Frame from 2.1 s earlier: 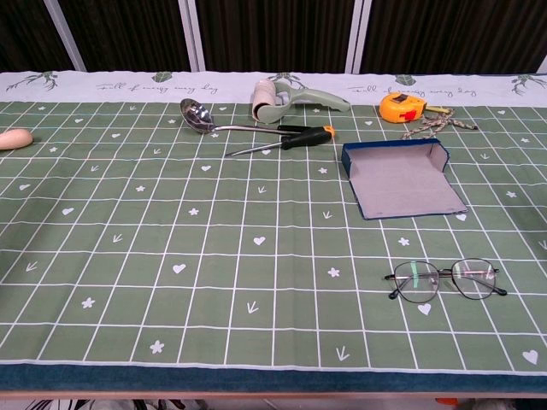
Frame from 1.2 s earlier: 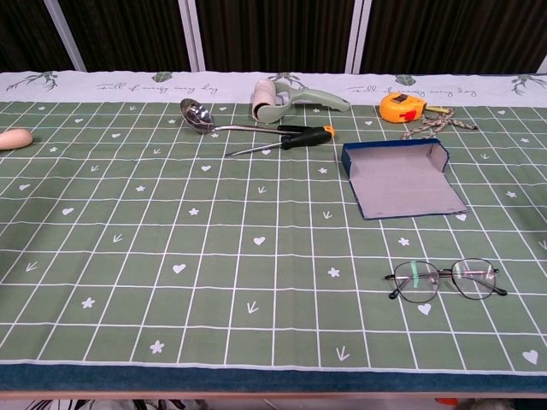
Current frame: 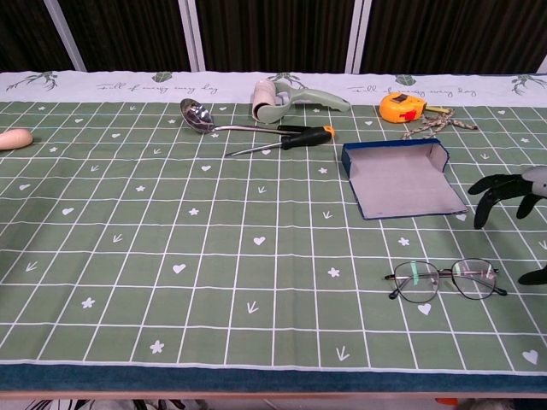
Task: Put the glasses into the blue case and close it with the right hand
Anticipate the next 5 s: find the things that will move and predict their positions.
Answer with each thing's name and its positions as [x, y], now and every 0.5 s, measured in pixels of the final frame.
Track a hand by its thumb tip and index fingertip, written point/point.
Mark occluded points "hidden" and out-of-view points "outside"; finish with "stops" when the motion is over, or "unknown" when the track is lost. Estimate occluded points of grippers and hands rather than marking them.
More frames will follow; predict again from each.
black wire-frame glasses: [445, 280] [445, 280] [445, 280] [445, 280] [446, 279] [444, 275] [440, 244] [438, 190] [419, 172] [403, 162] [395, 160]
right robot hand: [520, 280]/[478, 227] [471, 280]/[449, 244] [445, 276]/[432, 246] [445, 280]/[439, 258] [444, 276]/[444, 266] [442, 269]/[446, 265] [437, 239]/[441, 236] [432, 185]/[436, 181] [416, 168]/[419, 165] [399, 158]/[403, 155] [393, 159]/[395, 153]

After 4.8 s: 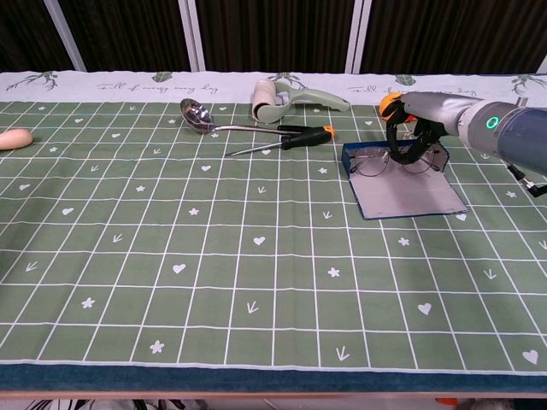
right robot hand: [391, 155]/[395, 152] [395, 165]/[395, 154] [397, 158]/[386, 128] [413, 144]/[389, 117] [425, 160]/[395, 142] [425, 177]/[396, 159] [425, 176]/[398, 155] [426, 169]/[401, 145] [426, 179]/[402, 133] [433, 207]/[406, 134] [433, 221]/[406, 139]

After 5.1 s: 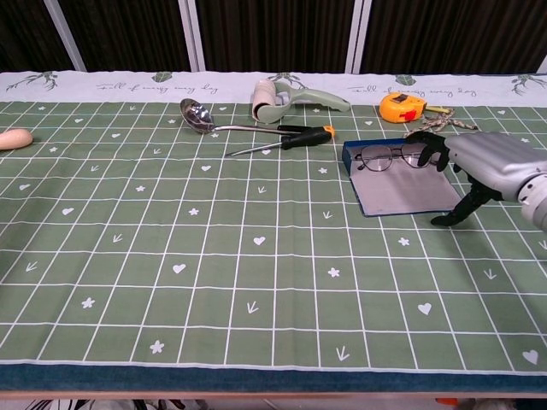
black wire-frame glasses: [397, 156] [397, 156] [397, 156] [397, 156] [395, 155] [393, 151] [387, 143] [385, 138] stops
blue glasses case: [402, 177] [402, 177] [402, 177] [402, 176] [401, 173] [396, 165] [385, 150] [382, 144] [383, 145] [384, 146] [377, 152]
right robot hand: [432, 222]/[405, 141] [427, 218]/[404, 146] [424, 215]/[402, 149] [424, 214]/[403, 158] [423, 209]/[405, 164] [422, 196]/[407, 169] [407, 172]/[396, 148] [400, 164]/[385, 139] [392, 164]/[384, 147] [389, 162]/[386, 153] [385, 164]/[379, 151]

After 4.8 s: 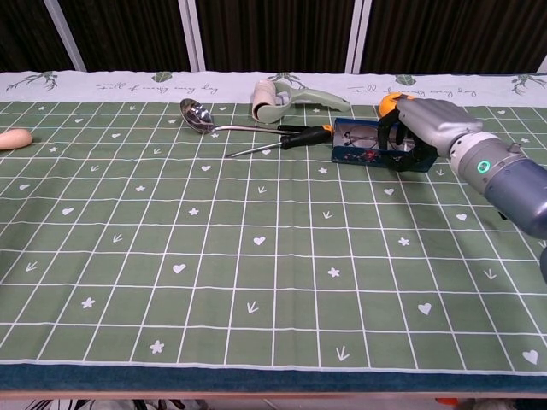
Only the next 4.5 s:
blue glasses case: [383, 146] [371, 158] [369, 175] [366, 182] [359, 178] [352, 176] [348, 176] stops
right robot hand: [388, 162]/[383, 150] [382, 166]/[374, 151] [380, 173]/[375, 161] [373, 174]/[372, 163] [361, 165]/[361, 155] [351, 160]/[351, 151] [344, 163]/[335, 134] [349, 166]/[327, 104] [425, 165]/[399, 93] [519, 169]/[489, 92]

